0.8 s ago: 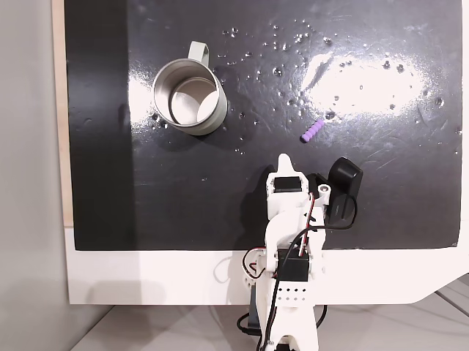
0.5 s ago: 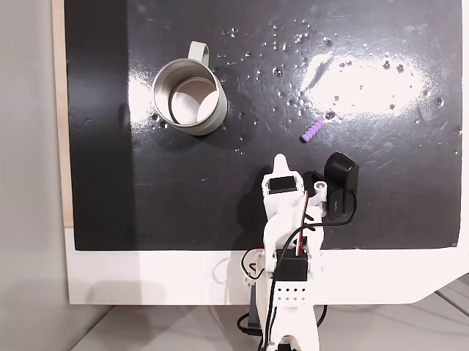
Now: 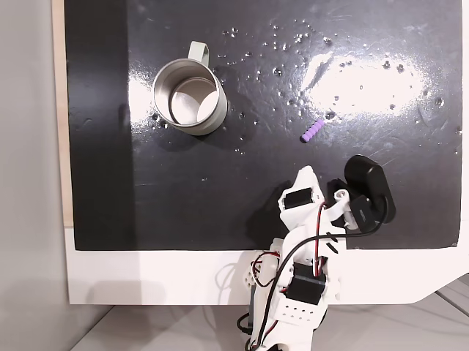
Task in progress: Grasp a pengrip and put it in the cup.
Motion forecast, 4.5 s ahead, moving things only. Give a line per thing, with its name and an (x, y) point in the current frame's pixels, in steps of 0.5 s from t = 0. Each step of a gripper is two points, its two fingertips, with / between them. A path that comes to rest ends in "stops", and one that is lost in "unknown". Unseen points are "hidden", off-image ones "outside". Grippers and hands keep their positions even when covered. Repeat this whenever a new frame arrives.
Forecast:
gripper: (319, 177)/(319, 177) (356, 181)/(356, 181) (366, 147)/(364, 143) (351, 136)/(336, 115) (326, 134)/(318, 120) (299, 144)/(298, 144) (279, 140)/(278, 139) (227, 125)/(227, 124) (185, 99)/(185, 98) (184, 94)/(164, 47)

